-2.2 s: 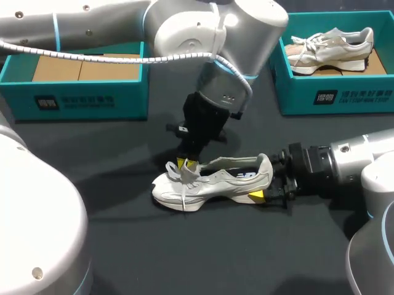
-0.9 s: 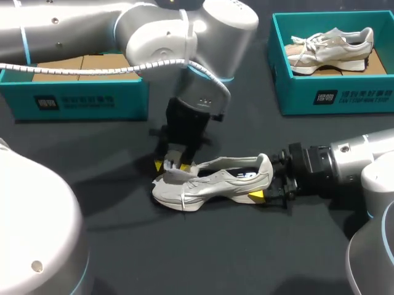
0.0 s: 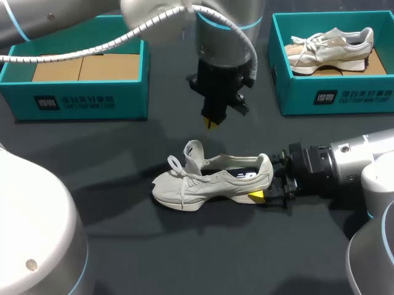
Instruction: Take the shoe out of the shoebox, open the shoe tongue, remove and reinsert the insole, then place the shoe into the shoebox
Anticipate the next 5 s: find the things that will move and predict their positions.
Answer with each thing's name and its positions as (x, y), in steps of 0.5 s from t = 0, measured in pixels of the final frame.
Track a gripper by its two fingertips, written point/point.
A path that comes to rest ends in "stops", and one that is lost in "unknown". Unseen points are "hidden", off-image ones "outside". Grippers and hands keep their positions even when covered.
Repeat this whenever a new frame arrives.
robot's left gripper: (211, 127)/(212, 128) (222, 132)/(222, 132) (224, 147)/(224, 147) (229, 157)/(229, 157) (232, 162)/(232, 163) (234, 169)/(234, 169) (234, 170)/(234, 170) (231, 179)/(231, 179) (222, 186)/(222, 186) (222, 183)/(221, 194) (223, 185)/(223, 185)

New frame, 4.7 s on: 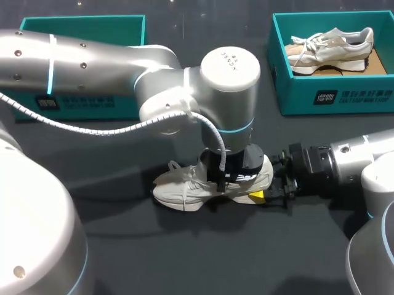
blue and black insole: (214, 183) (214, 181) (214, 176) (214, 171) (219, 168) (227, 167) (228, 167) (228, 167) (228, 167) (228, 167) (235, 161)
robot's left gripper: (222, 184)/(221, 192) (223, 183)/(223, 183) (218, 168)/(218, 168) (216, 165)/(216, 166) (219, 163)/(219, 163) (234, 160)/(234, 161) (239, 147)/(242, 170) (238, 144)/(241, 167) (242, 152)/(246, 170) (244, 152)/(248, 166) (250, 158)/(251, 161)

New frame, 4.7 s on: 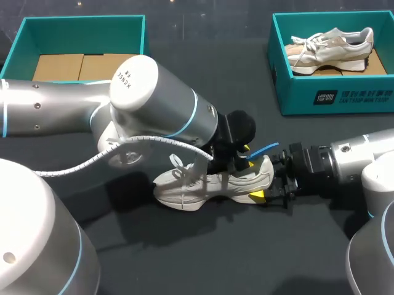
blue and black insole: (228, 167) (240, 158) (251, 149) (249, 137) (243, 125) (236, 115) (226, 110) (212, 114) (205, 129) (203, 135) (204, 134)
robot's left gripper: (246, 153)/(250, 166) (253, 156)/(254, 158) (281, 143)/(281, 145) (274, 137)/(274, 138) (279, 105)/(280, 106) (261, 94)/(261, 95) (241, 91)/(241, 92) (225, 93)/(225, 94) (216, 108)/(216, 109) (218, 112)/(219, 112) (219, 111)/(219, 112)

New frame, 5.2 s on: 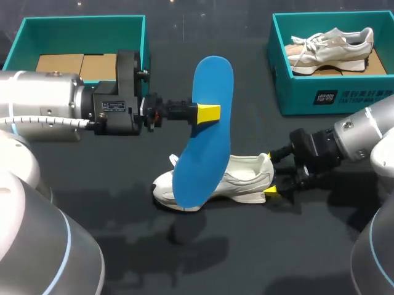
robot's right gripper: (265, 194)/(261, 169) (273, 190)/(270, 165) (275, 184)/(274, 160) (256, 179)/(260, 154) (251, 178)/(255, 151) (241, 166)/(243, 139) (234, 166)/(235, 139) (231, 169)/(230, 142) (227, 172)/(225, 146) (227, 175)/(224, 148) (228, 177)/(226, 151)

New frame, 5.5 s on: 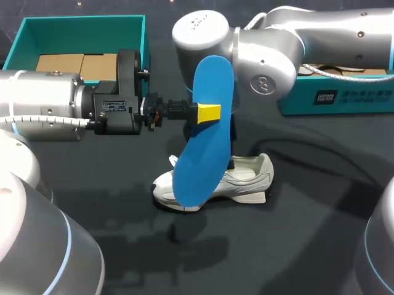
white sneaker: (212, 183) (214, 181) (212, 165) (217, 166) (221, 167) (223, 171) (222, 178) (222, 180) stops
robot's right gripper: (230, 173)/(229, 157) (232, 165)/(232, 164) (233, 157)/(233, 155) (237, 158)/(237, 157) (239, 162)/(240, 161) (240, 166)/(242, 165) (235, 178)/(237, 178) (236, 185)/(238, 185) (236, 189)/(238, 189) (237, 190)/(239, 190) (239, 190)/(241, 189)

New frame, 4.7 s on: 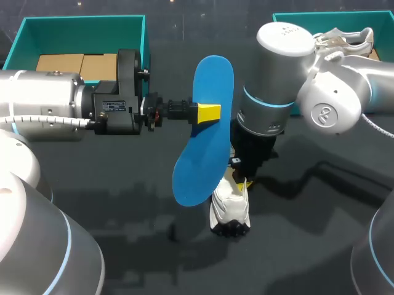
blue and black insole: (204, 134) (204, 134) (204, 134) (204, 134) (202, 126) (196, 106) (191, 89) (193, 85) (196, 82) (197, 79) (200, 75)
robot's left gripper: (219, 111)/(220, 112) (219, 111)/(220, 112) (219, 111)/(220, 112) (219, 111)/(220, 112) (219, 110)/(219, 111) (208, 93)/(208, 95) (212, 78)/(213, 80) (207, 75)/(208, 77) (217, 78)/(217, 81) (213, 73)/(214, 75) (215, 69)/(216, 71)
robot's right gripper: (238, 190)/(240, 189) (234, 189)/(245, 187) (230, 178)/(258, 174) (235, 164)/(258, 164) (248, 159)/(266, 161) (245, 145)/(258, 151) (246, 140)/(258, 145) (251, 123)/(257, 131) (250, 118)/(255, 127) (255, 105)/(257, 119) (255, 104)/(257, 118)

